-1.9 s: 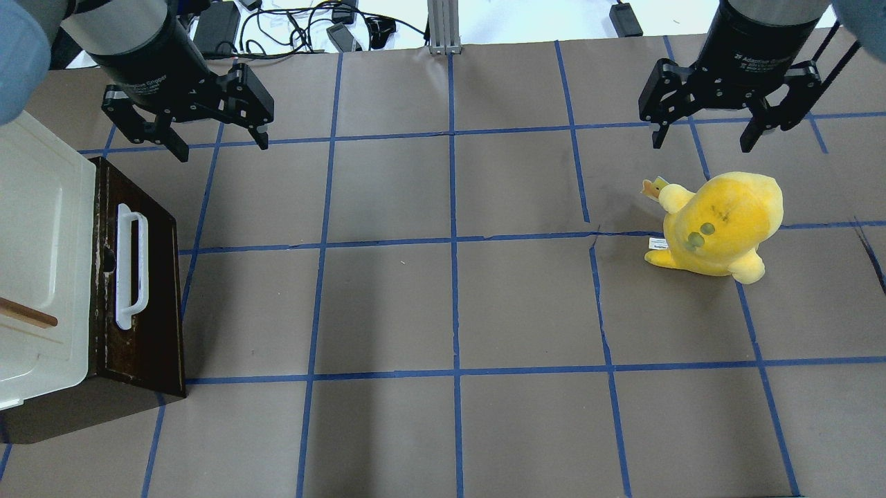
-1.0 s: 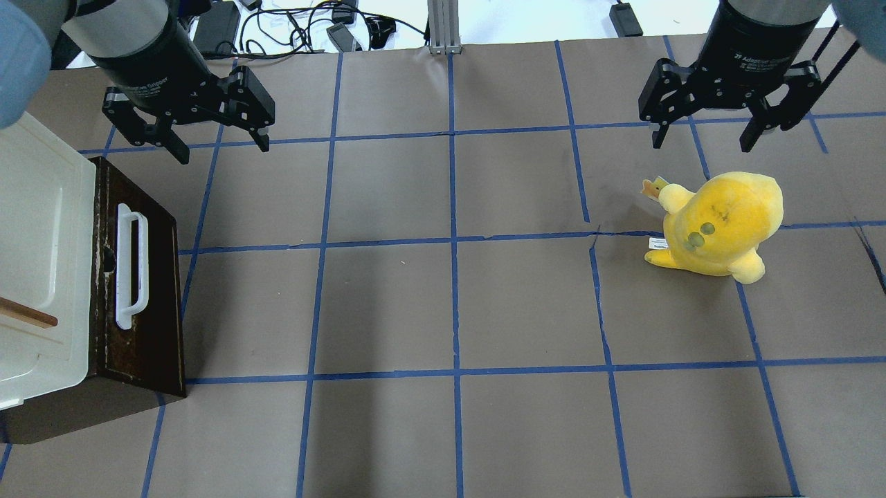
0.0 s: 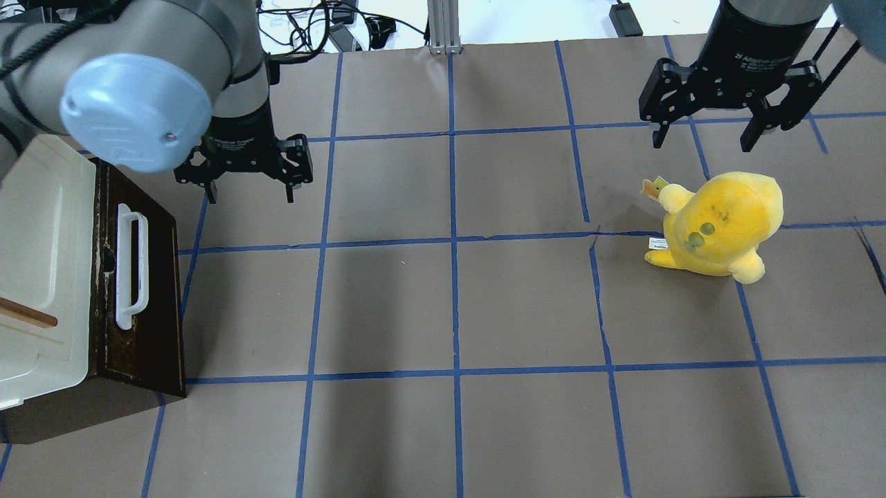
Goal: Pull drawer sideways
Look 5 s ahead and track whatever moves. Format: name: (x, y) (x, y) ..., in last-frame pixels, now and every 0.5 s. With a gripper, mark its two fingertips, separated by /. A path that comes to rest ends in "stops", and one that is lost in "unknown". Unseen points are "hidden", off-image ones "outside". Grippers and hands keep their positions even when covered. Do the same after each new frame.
robot's left gripper: (218, 201)/(287, 199) (205, 236)/(264, 253) (172, 222)/(214, 258) (136, 220)/(175, 256) (122, 229)/(160, 261) (123, 238)/(151, 261) (129, 247)/(139, 255) (132, 246)/(142, 254) (139, 244)/(148, 252) stops

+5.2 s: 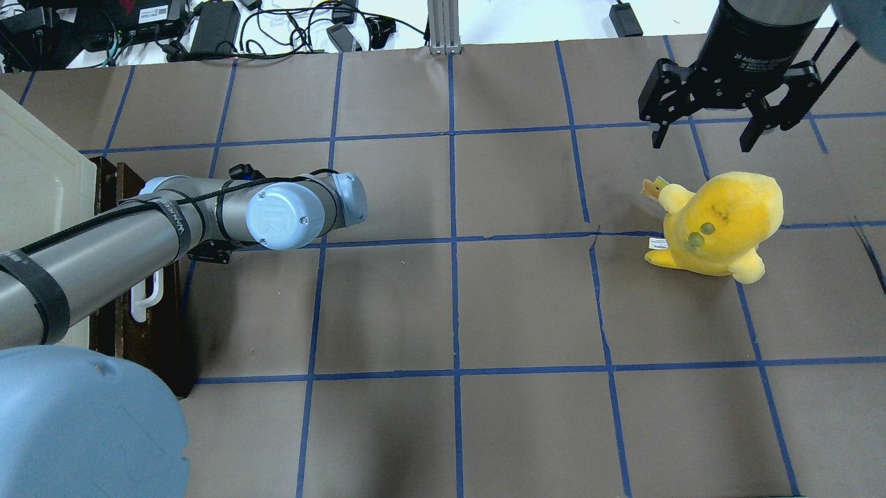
dark wooden drawer with white handle: (101, 277) (113, 275) (125, 272) (128, 272) (131, 271) (133, 271) (136, 270) (139, 270) stops
robot's left gripper: (144, 240)/(153, 248) (158, 238)/(167, 246) (171, 237)/(179, 245) (180, 237)/(188, 245) (179, 229)/(187, 238) (179, 226)/(187, 235) (181, 229)/(189, 238) (189, 229)/(197, 239) stops

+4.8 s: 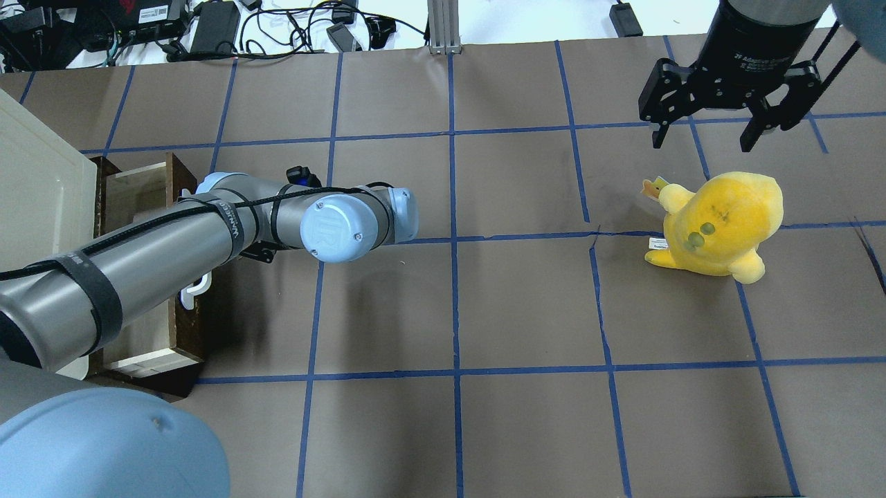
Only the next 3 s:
robot's left gripper: (194, 228)/(201, 237) (195, 226)/(203, 237) (187, 210)/(218, 243) (195, 208)/(245, 240) (230, 209)/(293, 223) (244, 192)/(314, 191) (238, 182)/(311, 174)

